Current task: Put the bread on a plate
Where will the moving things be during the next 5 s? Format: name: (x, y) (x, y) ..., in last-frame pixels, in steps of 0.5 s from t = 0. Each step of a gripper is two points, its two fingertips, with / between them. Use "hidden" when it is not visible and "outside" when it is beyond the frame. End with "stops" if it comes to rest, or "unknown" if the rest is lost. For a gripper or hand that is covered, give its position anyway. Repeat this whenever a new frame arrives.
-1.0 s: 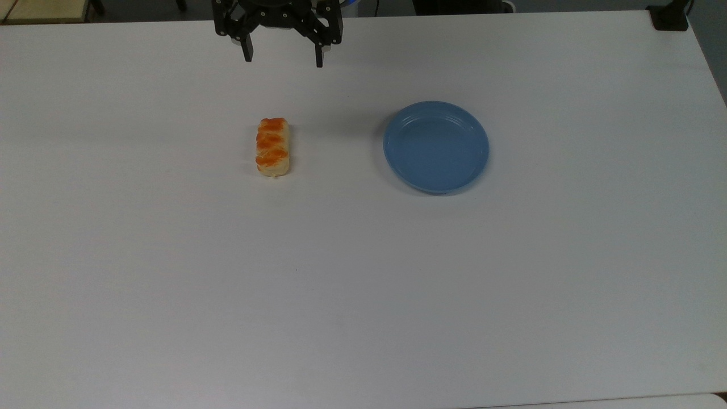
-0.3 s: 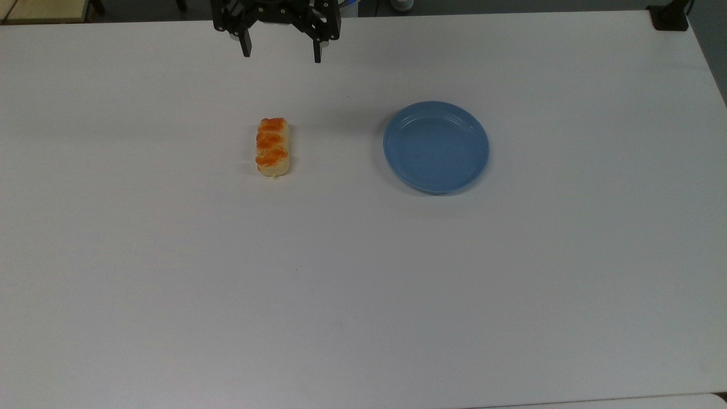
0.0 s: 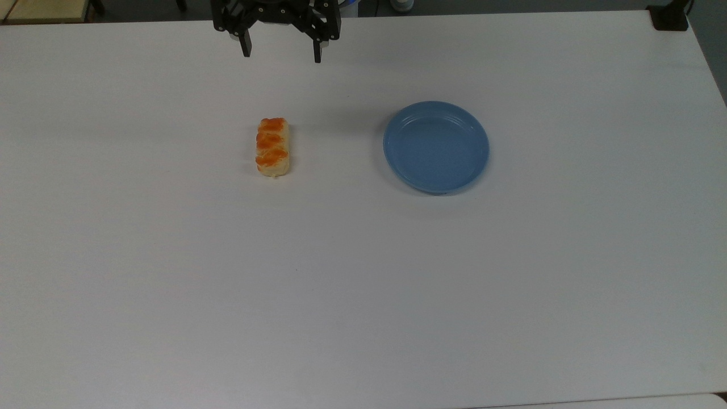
gripper: (253, 57)/(318, 61) (253, 57)/(318, 61) (261, 69)/(322, 73) (254, 102)/(310, 104) (243, 125)/(295, 123) (250, 141)/(299, 139) (254, 154)/(302, 152) (259, 160)/(303, 158) (271, 163)/(301, 161) stops

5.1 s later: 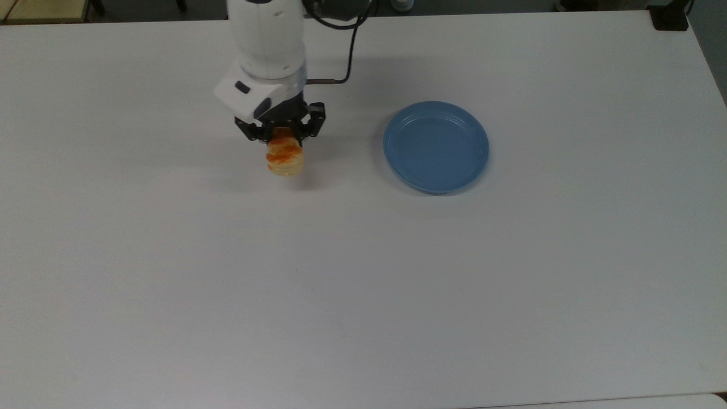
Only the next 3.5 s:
toasted bread roll: (284, 148) (371, 146) (426, 144) (437, 151) stops
gripper: (278, 159)/(306, 158) (367, 158)/(395, 156) (427, 156)/(454, 153) (442, 163)/(469, 160) (433, 164)/(481, 157) (410, 152)/(462, 148) (310, 111)/(371, 114) (263, 86)/(326, 87)

